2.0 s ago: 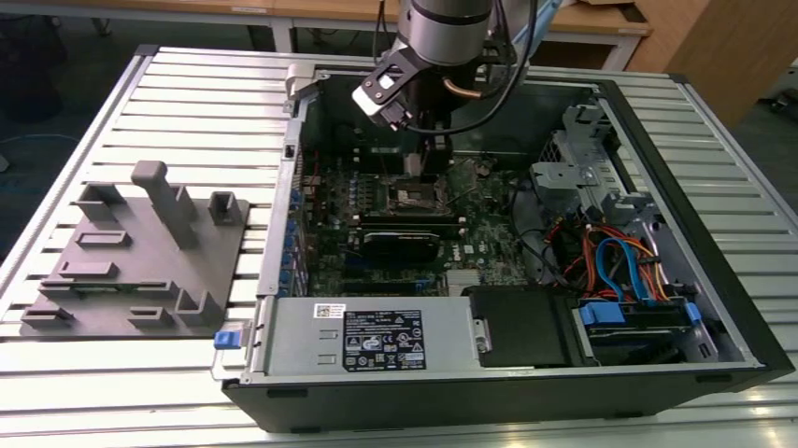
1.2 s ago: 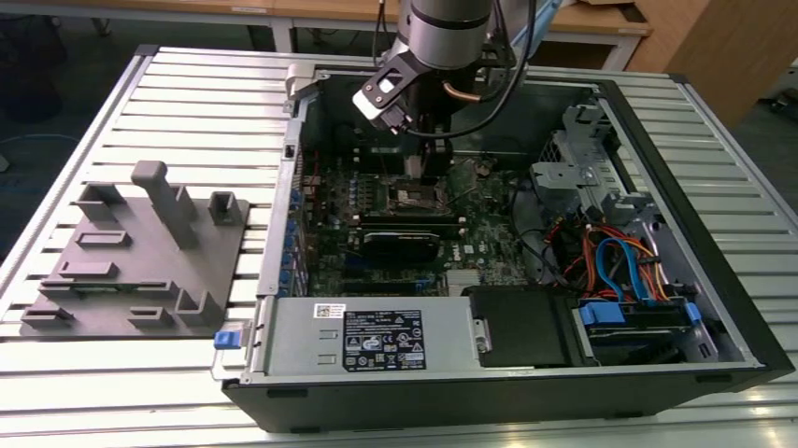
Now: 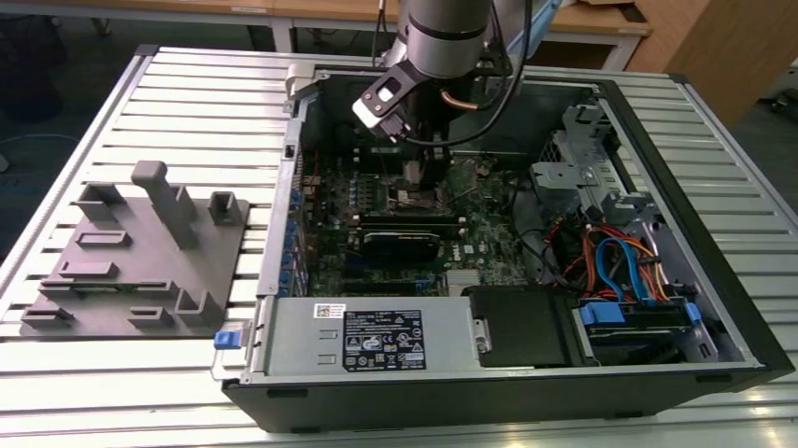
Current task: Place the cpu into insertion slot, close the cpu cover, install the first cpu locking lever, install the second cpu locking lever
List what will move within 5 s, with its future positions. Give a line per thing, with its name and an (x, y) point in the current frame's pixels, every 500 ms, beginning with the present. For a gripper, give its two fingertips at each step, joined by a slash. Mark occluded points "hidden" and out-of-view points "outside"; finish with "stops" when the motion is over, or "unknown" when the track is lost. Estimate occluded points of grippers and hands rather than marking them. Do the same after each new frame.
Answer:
cpu chip: (421, 182) (420, 186) (419, 188) (418, 189) (418, 191) (417, 193) stops
gripper: (425, 197)/(422, 173) (423, 201)/(420, 177) (422, 204)/(419, 181) (422, 205)/(419, 181) (422, 207)/(419, 184) (421, 210)/(418, 186) stops

